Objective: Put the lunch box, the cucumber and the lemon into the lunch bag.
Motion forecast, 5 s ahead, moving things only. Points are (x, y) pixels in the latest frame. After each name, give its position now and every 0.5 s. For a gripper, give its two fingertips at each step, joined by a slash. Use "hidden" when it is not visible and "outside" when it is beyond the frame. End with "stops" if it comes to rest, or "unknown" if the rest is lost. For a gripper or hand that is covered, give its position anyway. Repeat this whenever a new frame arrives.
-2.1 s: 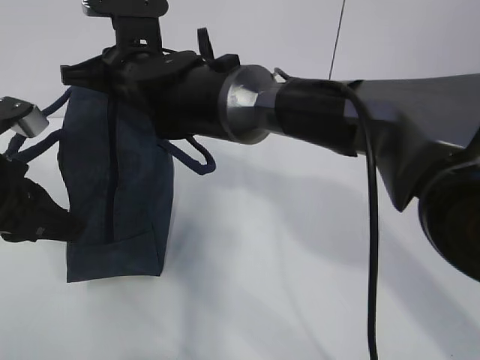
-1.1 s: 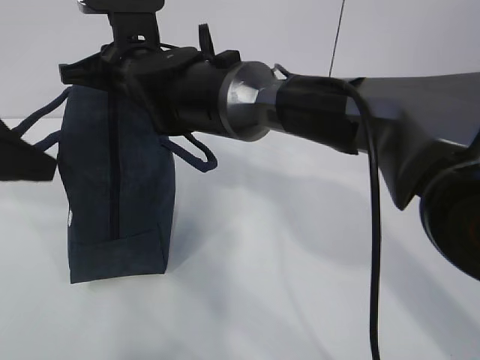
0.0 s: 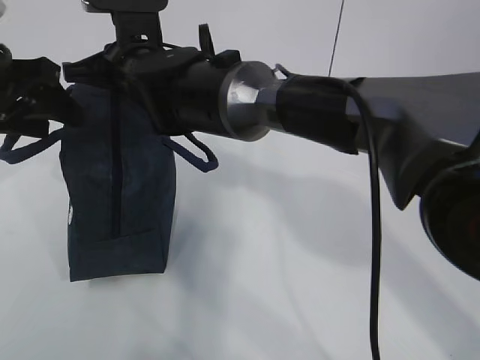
dark blue lunch bag: (118, 182) (114, 182) (114, 184) (100, 199) (85, 213) (77, 220) (79, 220) (83, 220) (84, 218) (75, 223) (71, 225)
robot's left gripper: (53, 130)/(83, 121) (80, 137)/(87, 135) (89, 153)/(90, 153) (80, 162)/(81, 162) (63, 170)/(63, 170) (55, 180)/(56, 180) (54, 182)/(55, 183) (46, 179)/(63, 186) (41, 172)/(59, 179) (15, 170)/(37, 177) outside/(23, 161)
robot's right gripper: (126, 58)/(126, 58) (126, 58)/(126, 58) (128, 52)/(128, 52) (129, 51)/(129, 51) (124, 57)/(124, 57) (123, 80)/(123, 80) (120, 79)/(120, 79) (123, 78)/(124, 78) (121, 76)/(132, 73) (105, 35)/(133, 31) outside

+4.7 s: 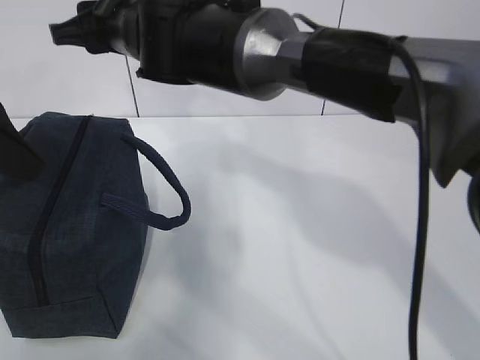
robot's left gripper: (11, 169)/(34, 174) outside/(18, 154) outside/(13, 149) outside/(11, 153) outside/(10, 155) outside/(9, 159) outside/(9, 161) outside/(9, 161) outside/(8, 162) outside/(8, 163) outside
robot's right gripper: (99, 17)/(128, 13) outside (73, 4)/outside (93, 37)/(108, 9) (100, 25)/outside (102, 22)/(127, 1) (111, 7)/outside outside outside outside (97, 1)/(122, 35)

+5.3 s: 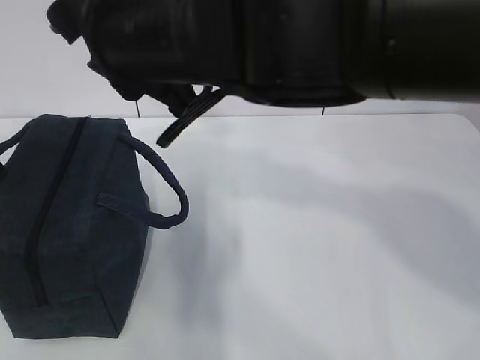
dark blue lunch bag: (71, 225) (71, 225) (71, 225) (71, 225) (71, 225) (71, 225) (71, 225) (72, 225) (73, 225) (84, 217) (111, 198)
robot's right gripper: (69, 20)/(99, 53) (69, 84)/(103, 102) (138, 154)/(170, 158) (134, 144)/(165, 145) (123, 148)/(153, 149) (106, 141)/(137, 142) (106, 162)/(136, 162) (108, 163)/(137, 163) (110, 172)/(133, 172) (130, 167)/(131, 167) (158, 132)/(159, 132)

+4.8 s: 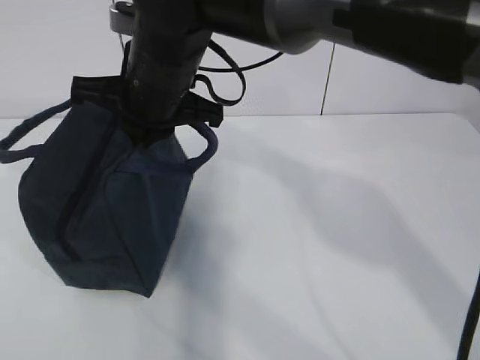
dark blue lunch bag: (107, 198) (122, 198) (135, 200) (147, 206) (151, 206) (151, 205) (151, 205) (151, 205) (148, 205) (148, 204) (165, 198)
robot's left gripper: outside outside outside outside outside (4, 140)/(28, 137) (85, 113)/(105, 112) (128, 133)/(147, 133) (135, 143)/(136, 143) (151, 146)/(151, 146) (170, 132)/(170, 133)
robot's right gripper: (149, 135)/(150, 135) (160, 130)/(161, 131) (167, 135)/(169, 136) (157, 133)/(191, 139) (160, 99)/(196, 101) (200, 29)/(235, 20) (275, 3)/outside (291, 11)/outside (296, 15)/(326, 4) stops

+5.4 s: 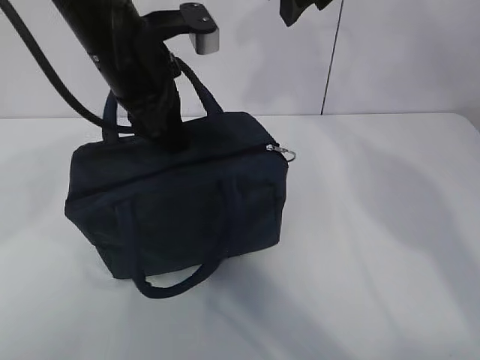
robot's left gripper: (179, 150)/(179, 150) (176, 139)/(181, 150) (171, 120)/(184, 144) (159, 83)/(177, 102) (144, 81)/(165, 97) (144, 83)/(168, 95) (152, 87)/(176, 95) stops
robot's right gripper: (298, 16)/(325, 2) (310, 14)/(333, 3) (306, 50)/(327, 43) (304, 78)/(321, 73) (329, 71)/(346, 68) (328, 85)/(344, 83) (293, 88)/(306, 92) (298, 120)/(310, 126) (307, 137)/(318, 134) (296, 148)/(303, 139) (292, 155)/(297, 143)

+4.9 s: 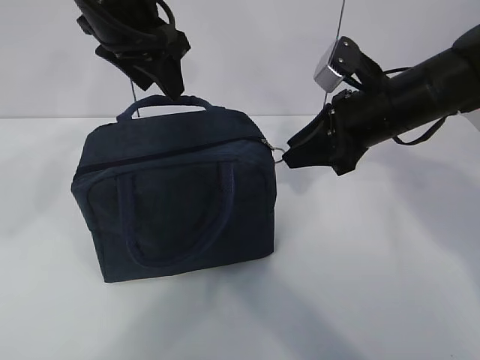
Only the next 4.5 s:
robot's left gripper: (150, 86)/(174, 94) (149, 86)/(173, 94) (149, 87)/(173, 94) (149, 87)/(172, 94) (150, 87)/(172, 94) (148, 86)/(169, 94) (149, 94)/(169, 103) (158, 97)/(174, 108) (168, 97)/(184, 108) (169, 97)/(183, 109)
robot's right gripper: (291, 158)/(295, 147) (287, 161)/(292, 149) (282, 161)/(286, 149) (278, 157)/(282, 145) (275, 164)/(279, 152) (272, 162)/(274, 156) stops

